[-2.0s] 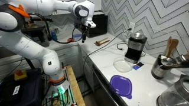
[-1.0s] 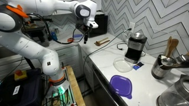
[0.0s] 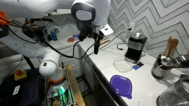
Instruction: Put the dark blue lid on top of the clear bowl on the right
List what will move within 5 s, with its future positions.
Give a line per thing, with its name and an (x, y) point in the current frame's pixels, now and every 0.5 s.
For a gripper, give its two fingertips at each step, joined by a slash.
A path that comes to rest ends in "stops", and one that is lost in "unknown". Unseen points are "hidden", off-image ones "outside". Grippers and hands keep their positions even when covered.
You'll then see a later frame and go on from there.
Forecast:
gripper: (96, 54)/(97, 46) (96, 54)/(97, 46) (98, 64)/(100, 54) (101, 80)/(102, 68) (103, 90)/(104, 77) (104, 95)/(107, 82) (107, 94)/(110, 82) (107, 98)/(110, 85) (110, 96)/(113, 85) (113, 92)/(115, 85) (114, 88)/(114, 87)

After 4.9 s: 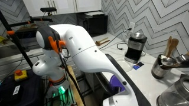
dark blue plastic lid: (120, 85) (121, 81) (121, 76) (122, 68) (121, 67) (121, 65) (121, 64) (122, 63) (123, 63) stops
gripper: (113, 90)/(114, 87) (115, 85)/(116, 84) (117, 81)/(117, 79) (117, 73)/(117, 72) (117, 69)/(117, 68) (119, 69)/(119, 68) (119, 68)/(119, 67) (122, 67)/(121, 66) (123, 67)/(123, 65) stops

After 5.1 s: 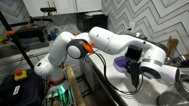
gripper: (123, 67)/(123, 66) (123, 67)/(123, 66) (124, 70)/(123, 63) (125, 70)/(124, 61) (125, 69)/(123, 59) (125, 69)/(123, 60) (125, 70)/(124, 60) (126, 72)/(124, 61) (128, 72)/(125, 62) (129, 70)/(124, 60) (125, 67)/(119, 58)

